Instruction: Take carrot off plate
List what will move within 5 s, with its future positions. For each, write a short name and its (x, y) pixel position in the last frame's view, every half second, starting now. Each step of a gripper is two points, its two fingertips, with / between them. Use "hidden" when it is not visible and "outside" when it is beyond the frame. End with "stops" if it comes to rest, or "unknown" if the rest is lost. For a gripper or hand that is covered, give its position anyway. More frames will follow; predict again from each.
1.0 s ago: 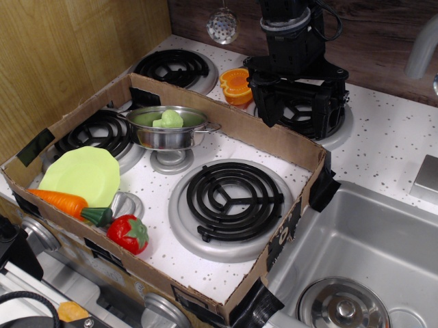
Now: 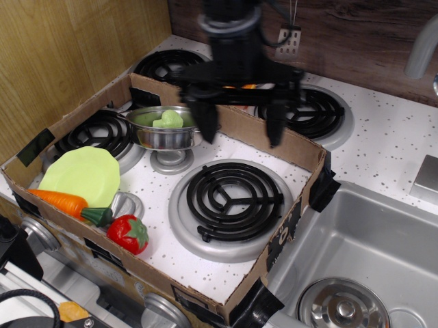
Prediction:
orange toy carrot: (72, 206) (72, 206) (72, 206) (72, 206) (72, 206) (72, 206) (78, 198) (77, 190) (75, 187) (139, 163) (202, 138)
black robot gripper: (209, 141)/(275, 145) (134, 161)/(199, 144) (92, 180)/(146, 145) (80, 185)/(126, 144) (68, 203)/(107, 163) (66, 206)/(103, 168) (70, 215)/(105, 177) (79, 216)/(107, 183) (81, 215)/(105, 187) (148, 196)/(171, 169) (215, 177)/(238, 152)

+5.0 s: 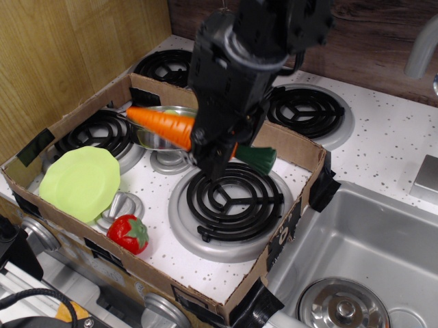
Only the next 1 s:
orange toy carrot: (202, 138) (223, 169) (231, 177)
black robot gripper: (215, 177)/(238, 152) (233, 203)/(248, 180) (240, 207)/(255, 183)

